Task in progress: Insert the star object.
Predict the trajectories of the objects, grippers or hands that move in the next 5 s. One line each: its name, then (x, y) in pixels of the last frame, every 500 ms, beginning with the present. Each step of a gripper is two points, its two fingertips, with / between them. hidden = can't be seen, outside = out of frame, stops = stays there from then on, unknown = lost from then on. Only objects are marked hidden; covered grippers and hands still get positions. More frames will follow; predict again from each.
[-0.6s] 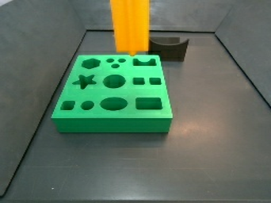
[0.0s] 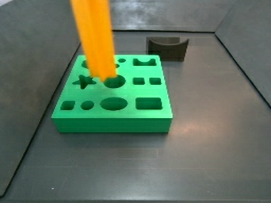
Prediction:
orange star peg: (93, 34) (82, 40) (72, 45) (69, 48) (72, 49) (74, 48) (75, 48) (76, 49) (75, 49) (75, 51) (78, 62)
robot gripper: outside outside (46, 22)/(74, 19) (47, 23)/(76, 20) (51, 23)/(79, 20) (54, 22)/(81, 20) (55, 23)/(83, 21) (58, 24)/(86, 23) (57, 23)/(85, 23) (58, 26)/(86, 26) (63, 39)/(90, 39)

